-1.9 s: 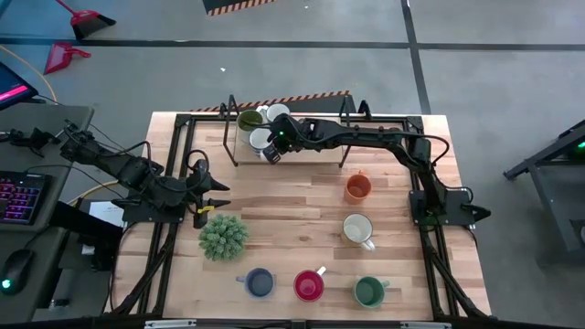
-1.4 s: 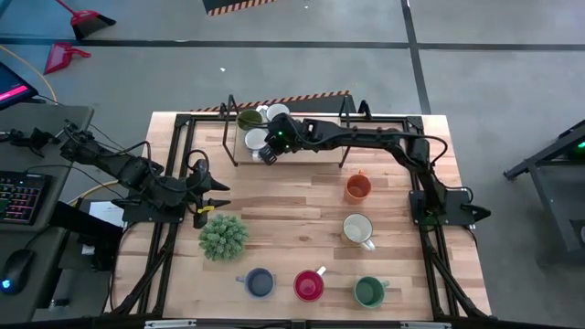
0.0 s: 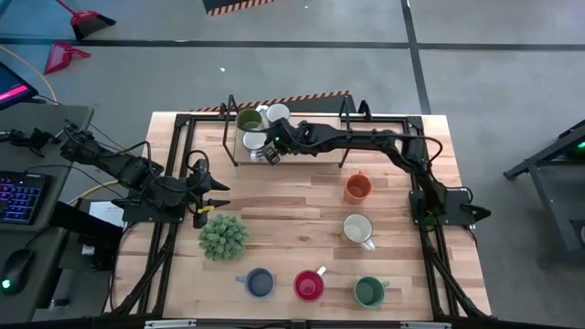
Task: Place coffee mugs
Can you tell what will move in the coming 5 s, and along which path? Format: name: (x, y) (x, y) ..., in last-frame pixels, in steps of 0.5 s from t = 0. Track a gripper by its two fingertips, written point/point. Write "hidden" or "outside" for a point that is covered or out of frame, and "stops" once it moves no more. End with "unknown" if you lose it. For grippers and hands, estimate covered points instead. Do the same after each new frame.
robot's left gripper: (230, 190)/(231, 201) (230, 190)/(231, 201) (230, 190)/(231, 201) (230, 190)/(231, 201) (230, 190)/(231, 201) (230, 190)/(231, 201) (230, 190)/(231, 201) (229, 190)/(230, 201) (229, 189)/(230, 200) (235, 186)/(238, 196) (249, 229)/(250, 238)
robot's right gripper: (276, 142)/(278, 141) (270, 141)/(272, 140) (266, 142)/(268, 141) (263, 143)/(264, 142) (261, 144)/(263, 143) (257, 146)/(259, 145) (262, 147)/(263, 146) (307, 134)/(308, 132) (356, 160)/(357, 159) (362, 181)/(363, 179) (364, 183)/(365, 181)

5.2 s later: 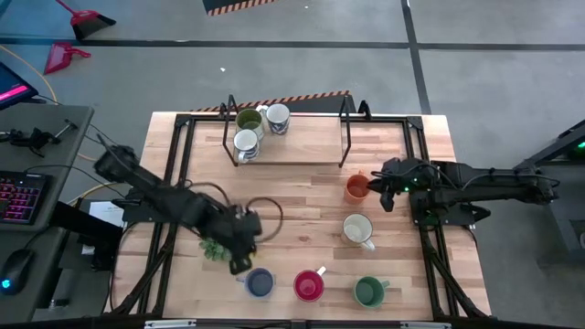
blue mug: (259, 283) (259, 283) (259, 283) (259, 283) (259, 283) (263, 261) (261, 255) (258, 249) (259, 225) (263, 198) (271, 171)
robot's left gripper: (253, 240)/(255, 249) (248, 263)/(251, 271) (252, 263)/(255, 271) (259, 269)/(263, 276) (258, 268)/(261, 275) (262, 265)/(262, 266) (253, 255)/(253, 256) (253, 237)/(253, 238) (254, 210)/(254, 211) (256, 184)/(256, 185) (263, 157)/(263, 157)

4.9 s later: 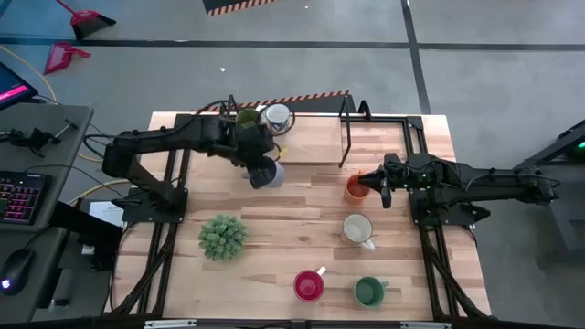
blue mug: (270, 174) (275, 160) (278, 149) (276, 143) (274, 140) (274, 144) stops
robot's left gripper: (263, 161)/(264, 161) (269, 144)/(269, 145) (275, 139)/(275, 139) (273, 137)/(273, 137) (269, 134)/(270, 134) (270, 139)/(270, 139) (270, 139)/(270, 139) (270, 139)/(270, 139) (268, 136)/(270, 138) (264, 136)/(268, 139) (265, 127)/(271, 132)

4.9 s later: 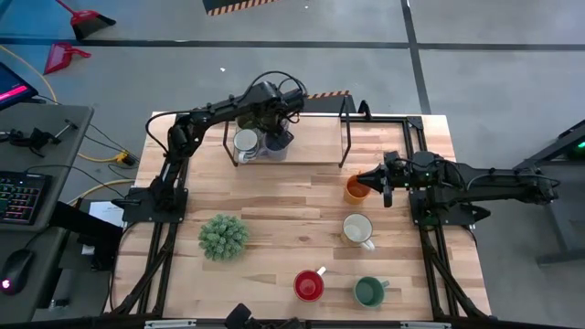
robot's left gripper: (264, 131)/(269, 136) (269, 118)/(275, 124) (279, 165)/(279, 174) (264, 199)/(264, 208) (269, 205)/(268, 214) (271, 204)/(270, 213) (271, 209)/(271, 218) (272, 210)/(271, 219) (271, 214)/(270, 223) stops
robot's right gripper: (356, 180)/(357, 178) (356, 180)/(357, 178) (354, 176)/(354, 174) (336, 135)/(337, 133) (317, 84)/(318, 82) (302, 116)/(303, 114) (298, 143)/(299, 141) (287, 149)/(288, 147) (285, 147)/(286, 146) (290, 129)/(291, 127) (296, 116)/(297, 114)

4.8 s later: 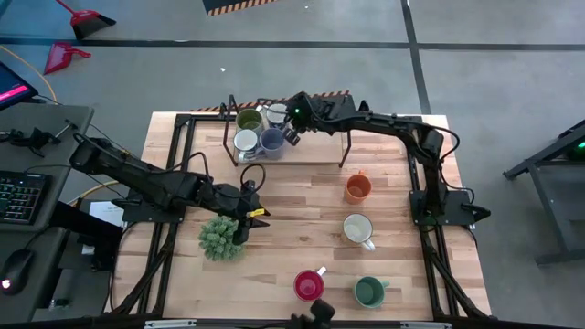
robot's left gripper: (270, 216)/(269, 225) (270, 216)/(269, 225) (270, 216)/(269, 225) (270, 216)/(269, 225) (270, 216)/(269, 225) (270, 216)/(269, 225) (270, 215)/(269, 224) (270, 215)/(270, 224) (271, 214)/(271, 223) (275, 208)/(276, 217) (278, 195)/(278, 203)
robot's right gripper: (294, 120)/(295, 119) (293, 116)/(294, 115) (292, 114)/(294, 113) (290, 115)/(291, 113) (288, 117)/(289, 116) (295, 109)/(297, 108) (301, 119)/(302, 117) (360, 150)/(360, 149) (364, 172)/(365, 171) (361, 185)/(361, 184) (372, 180)/(371, 175)

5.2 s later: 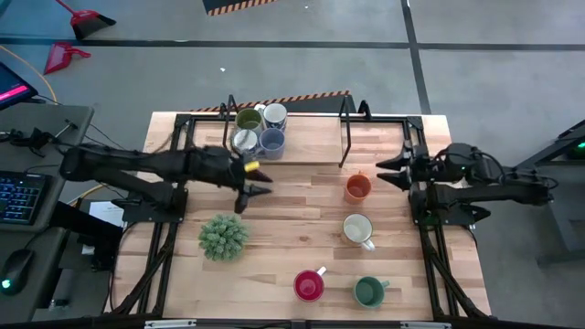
orange mug: (357, 188) (357, 188) (357, 188) (357, 188) (357, 188) (357, 188) (357, 188) (354, 188) (349, 188) (345, 188) (336, 168)
robot's left gripper: (273, 183)/(273, 192) (270, 174)/(269, 184) (280, 164)/(280, 173) (280, 169)/(281, 176) (276, 179)/(277, 185) (276, 181)/(276, 187) (275, 185)/(275, 191) stops
robot's right gripper: (376, 174)/(375, 166) (380, 168)/(380, 157) (377, 170)/(377, 159) (361, 173)/(364, 163) (367, 170)/(372, 160) (366, 174)/(371, 166) (358, 177)/(363, 168) (353, 182)/(357, 174) (352, 184)/(355, 178) (349, 179)/(352, 173) (345, 168)/(349, 163)

